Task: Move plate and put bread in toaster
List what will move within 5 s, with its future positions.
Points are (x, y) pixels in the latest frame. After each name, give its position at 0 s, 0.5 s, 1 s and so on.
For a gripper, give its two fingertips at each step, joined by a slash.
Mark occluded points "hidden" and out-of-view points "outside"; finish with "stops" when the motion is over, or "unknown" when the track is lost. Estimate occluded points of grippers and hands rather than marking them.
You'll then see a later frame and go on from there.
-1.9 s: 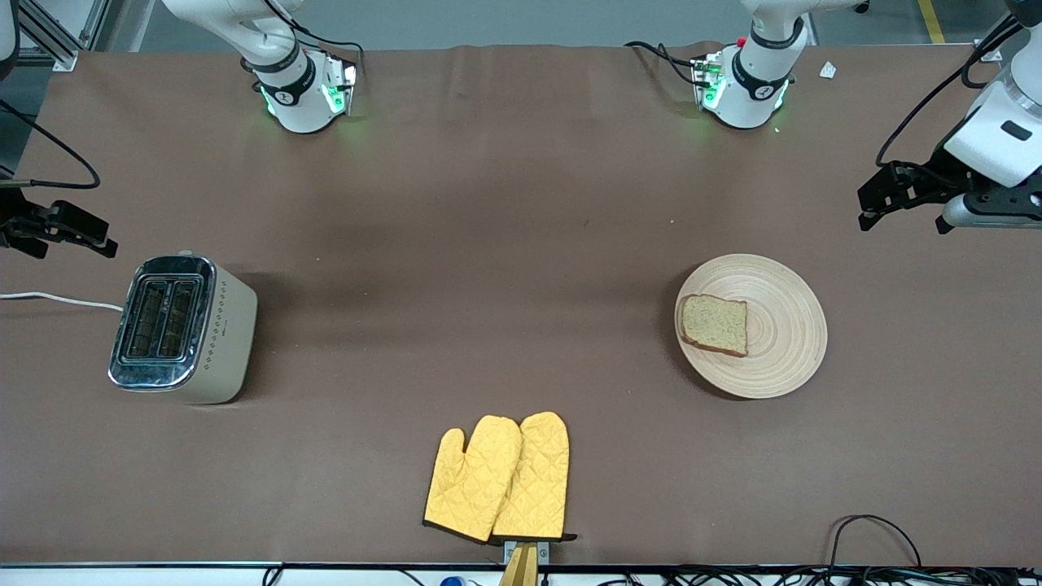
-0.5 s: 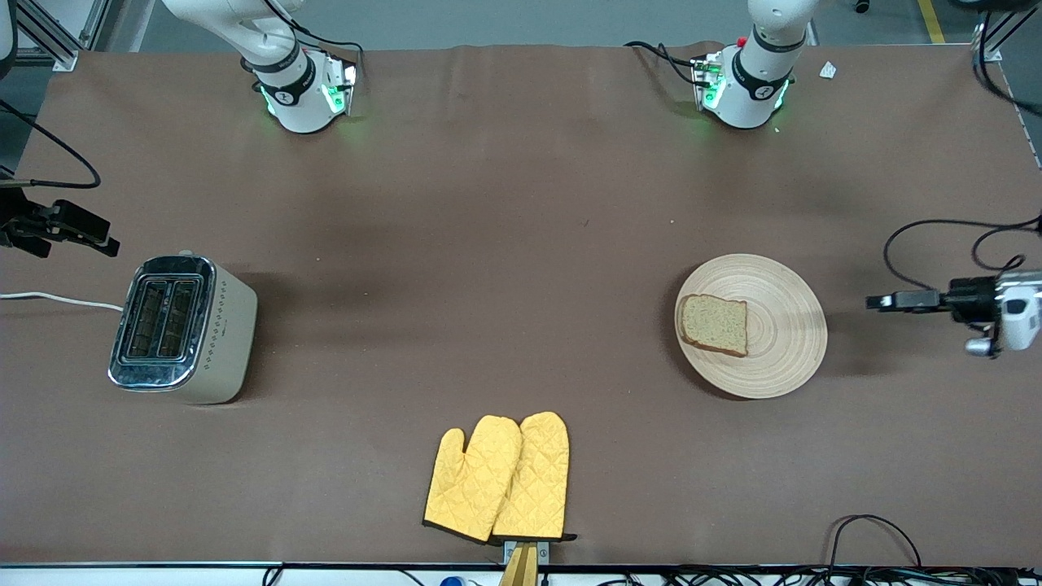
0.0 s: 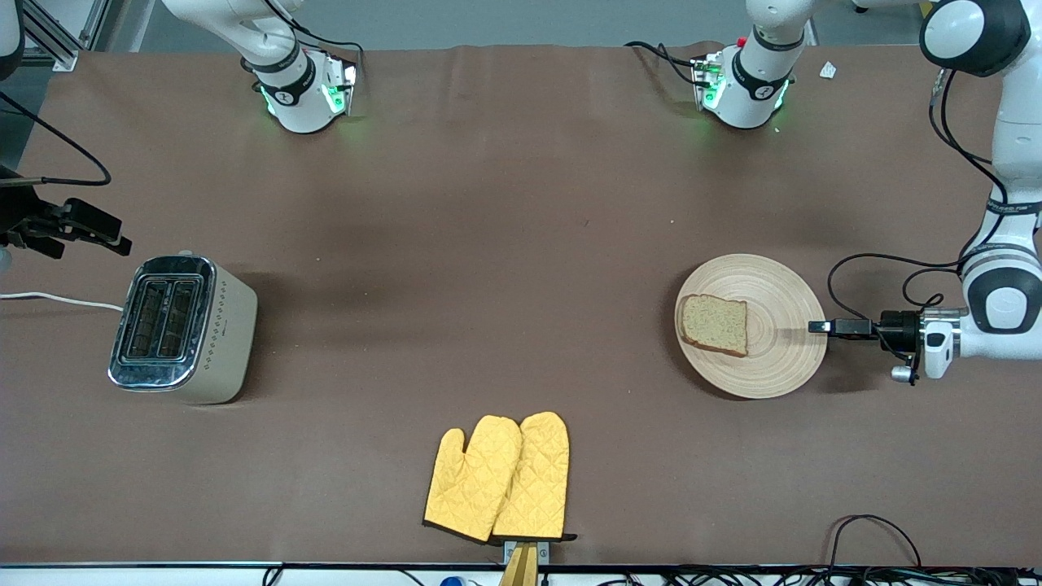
round wooden plate: (751, 326) (747, 326) (649, 338) (551, 350) (422, 317) (400, 316) stops
slice of bread: (715, 324) (711, 325) (612, 341) (513, 358) (391, 325) (370, 322) (373, 322) (374, 322) (373, 322) (346, 321) (316, 319)
robot's left gripper: (809, 327)/(817, 331) (803, 329)/(807, 333) (775, 332)/(775, 333) (617, 352)/(618, 353) (469, 308)/(472, 309) (450, 311)/(456, 312) (497, 350)/(521, 351) (662, 357)/(686, 364) (810, 350)/(857, 374) (874, 237)/(946, 248) (859, 251)/(929, 258)
robot's right gripper: (66, 253)/(128, 250) (68, 252)/(129, 249) (97, 249)/(156, 245) (176, 290)/(229, 292) (285, 344)/(331, 345) (300, 336)/(344, 337) (326, 325)/(361, 323) (321, 323)/(347, 322) (330, 323)/(344, 323) (340, 324)/(342, 324) (303, 318)/(305, 318)

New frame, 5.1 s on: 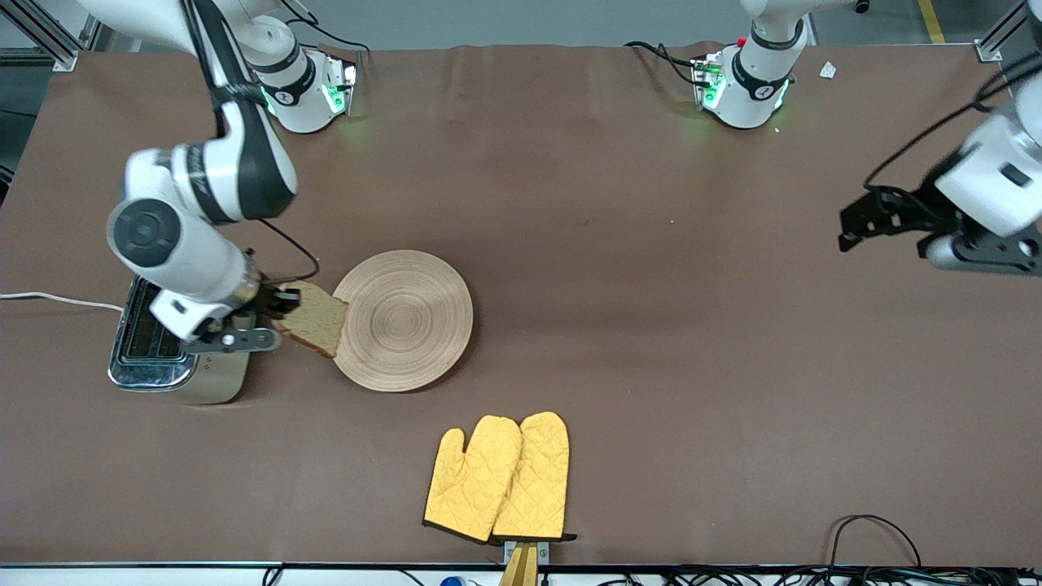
slice of bread: (311, 319) (259, 318) (206, 318) (154, 317) hidden hidden hidden hidden hidden hidden hidden
robot's left gripper: (847, 244)/(918, 251) (834, 198)/(904, 200) (835, 205)/(903, 205) (861, 216)/(930, 215) (876, 221)/(944, 219) (886, 222)/(953, 220) stops
robot's right gripper: (281, 315)/(283, 314) (138, 309)/(140, 309) (68, 306)/(71, 306) (93, 307)/(96, 307) (117, 313)/(120, 313) (147, 323)/(149, 323) (158, 328)/(161, 328) (178, 329)/(181, 328) (181, 330)/(183, 330) (166, 317)/(168, 316) (150, 320)/(152, 320)

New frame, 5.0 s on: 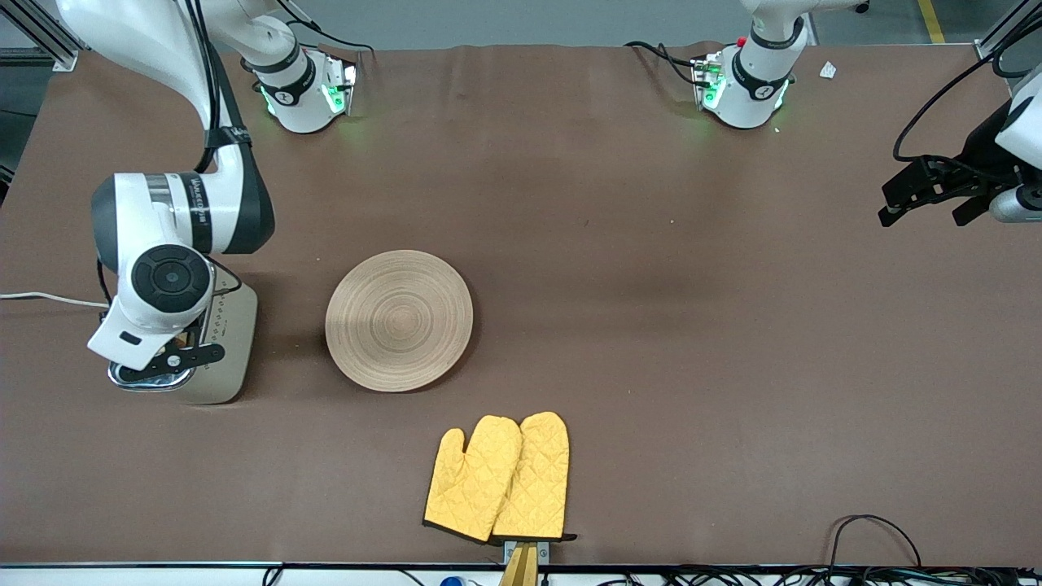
robot's right gripper: (149, 321)/(152, 320) (131, 323)/(134, 323) (123, 313)/(126, 312) (124, 300)/(126, 299) (106, 304)/(108, 303) (102, 316)/(105, 316) (113, 334)/(116, 333) (128, 345)/(132, 344) (112, 338)/(164, 335) (28, 284)/(95, 287) (73, 250)/(134, 248)

